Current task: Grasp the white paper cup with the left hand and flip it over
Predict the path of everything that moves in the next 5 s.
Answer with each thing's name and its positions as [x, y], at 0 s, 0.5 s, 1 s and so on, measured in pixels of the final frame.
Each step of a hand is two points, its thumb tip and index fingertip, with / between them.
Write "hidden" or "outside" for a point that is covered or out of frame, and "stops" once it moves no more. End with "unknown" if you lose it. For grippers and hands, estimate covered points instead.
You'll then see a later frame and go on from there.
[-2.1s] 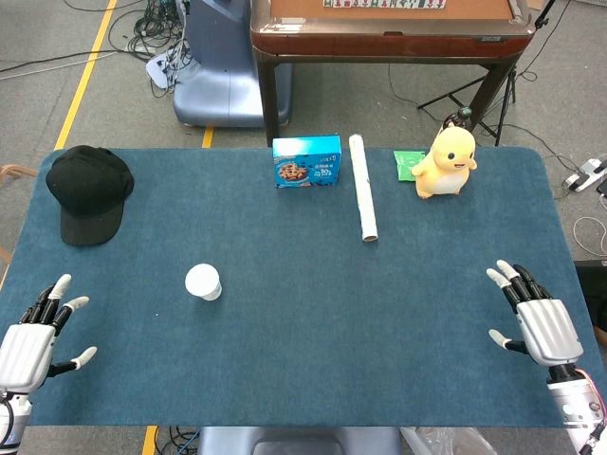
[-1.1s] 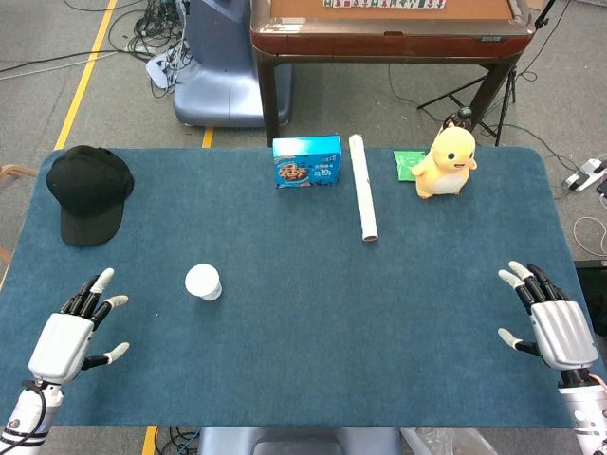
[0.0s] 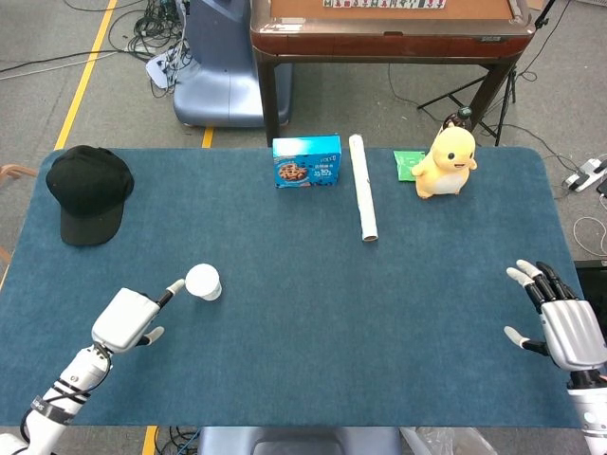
left robot hand: [163, 329]/[183, 281] [180, 329]/[202, 284] [192, 323]/[216, 280] [201, 316]/[229, 276] [209, 310]/[240, 278] [211, 304]/[240, 281] [203, 299]/[230, 277] [196, 299]/[221, 279] [193, 298]/[214, 274] [189, 298]/[206, 270] [184, 300]/[200, 268]

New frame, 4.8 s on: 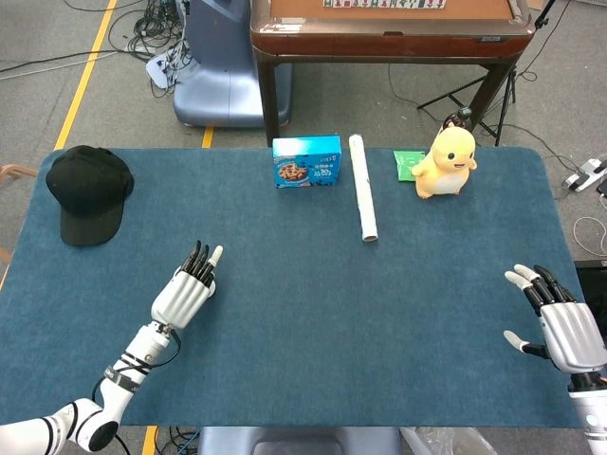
white paper cup: [195, 282] [193, 287] [182, 296] [171, 300] [162, 301] stops
left robot hand: [187, 299]/[202, 268] [180, 302]/[196, 268] [175, 309]/[176, 276] [164, 312]/[162, 282] [157, 313]/[154, 275] [157, 316]/[160, 273] [160, 318]/[169, 276] [160, 318]/[172, 280] stops
right robot hand: [505, 332]/[506, 273] [503, 333]/[503, 274] [502, 333]/[502, 275] [501, 333]/[501, 276] [503, 333]/[504, 275] [508, 332]/[510, 273] [514, 331]/[518, 271] stops

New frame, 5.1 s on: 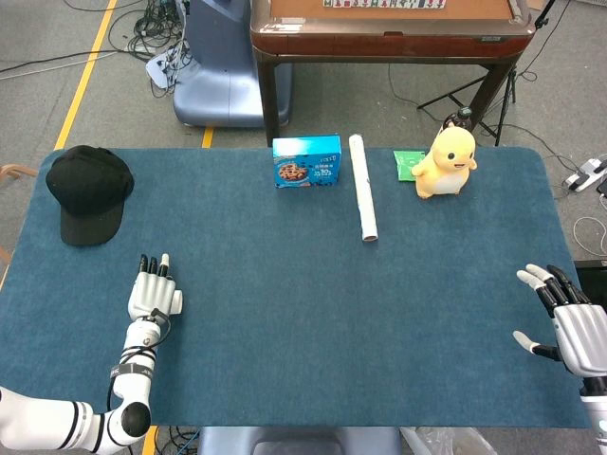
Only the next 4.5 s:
white paper cup: [160, 301] [171, 300] [175, 285] [161, 277] [153, 282] [150, 285] [146, 288] [142, 292] stops
left robot hand: [159, 317]/[170, 283] [170, 314]/[173, 281] [184, 299]/[175, 270] [166, 292]/[158, 261] [159, 296]/[151, 265] [156, 300]/[147, 269] [151, 303]/[141, 271] [148, 307]/[137, 261] [124, 314]/[111, 259] [105, 346]/[101, 287]

